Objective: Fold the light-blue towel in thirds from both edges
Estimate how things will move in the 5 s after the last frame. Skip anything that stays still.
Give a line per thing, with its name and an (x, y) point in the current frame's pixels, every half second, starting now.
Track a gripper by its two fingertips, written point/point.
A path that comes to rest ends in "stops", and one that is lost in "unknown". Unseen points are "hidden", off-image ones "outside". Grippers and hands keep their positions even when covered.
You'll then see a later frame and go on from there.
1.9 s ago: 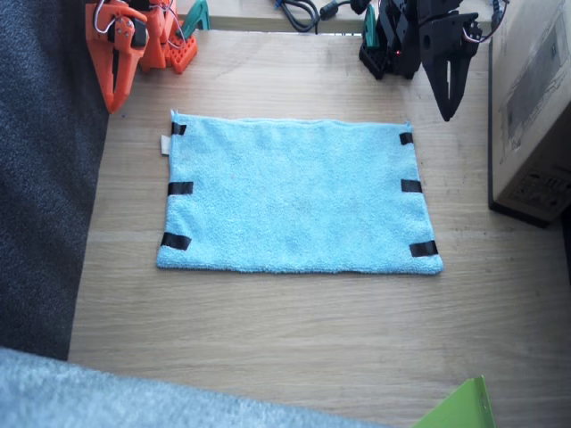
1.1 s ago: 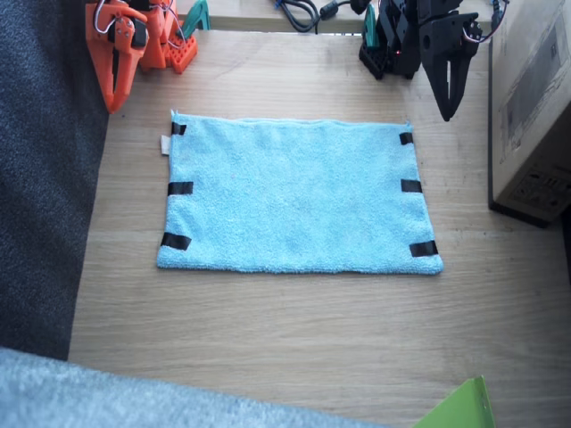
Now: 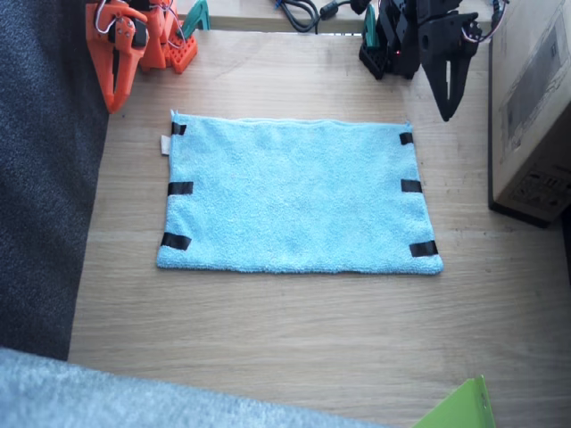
left gripper: (110, 112)/(113, 111) (100, 107)/(104, 103) (140, 148)/(155, 143) (158, 166)/(177, 161) (160, 169)/(180, 162) (162, 171)/(183, 164) (164, 173)/(184, 166) (164, 175)/(185, 168) (165, 177)/(186, 169) (170, 177)/(184, 170) (174, 176)/(182, 171)
right gripper: (445, 121)/(450, 118) (458, 119)/(462, 116) (450, 140)/(465, 138) (441, 152)/(462, 150) (432, 158)/(453, 157) (422, 164)/(445, 164) (413, 165)/(436, 167) (407, 164)/(427, 166) (401, 164)/(418, 166) (401, 163)/(414, 163) (401, 162)/(410, 160)

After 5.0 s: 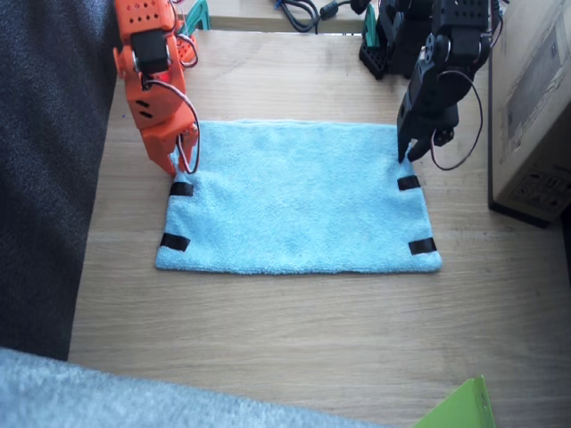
light-blue towel: (295, 196) (301, 195) (312, 196) (323, 197) (328, 196) (329, 196) (328, 196) (321, 197) (306, 196) (297, 194) (297, 194)
left gripper: (174, 176)/(182, 171) (192, 162)/(198, 157) (222, 159)/(227, 153) (252, 156)/(257, 149) (273, 153)/(282, 138) (214, 179)/(240, 160) (161, 197)/(195, 181) (147, 199)/(181, 186) (149, 201)/(183, 188) (151, 200)/(185, 187) (154, 189)/(186, 177)
right gripper: (401, 162)/(410, 160) (401, 162)/(410, 160) (401, 162)/(410, 160) (401, 162)/(410, 160) (401, 162)/(410, 160) (401, 160)/(410, 158) (391, 149)/(400, 147) (367, 142)/(377, 144) (330, 142)/(338, 147) (295, 144)/(306, 164) (321, 128)/(339, 149)

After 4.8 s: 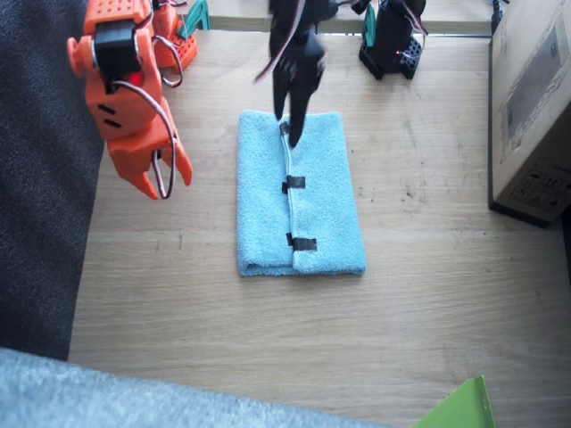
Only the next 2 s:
left gripper: (156, 199)/(188, 185) (150, 174)/(182, 163) (144, 152)/(175, 144) (135, 132)/(163, 129) (127, 119)/(149, 119)
right gripper: (278, 120)/(293, 148) (385, 140)/(409, 150) (441, 144)/(468, 143) (432, 128)/(456, 127) (437, 123)/(460, 121)

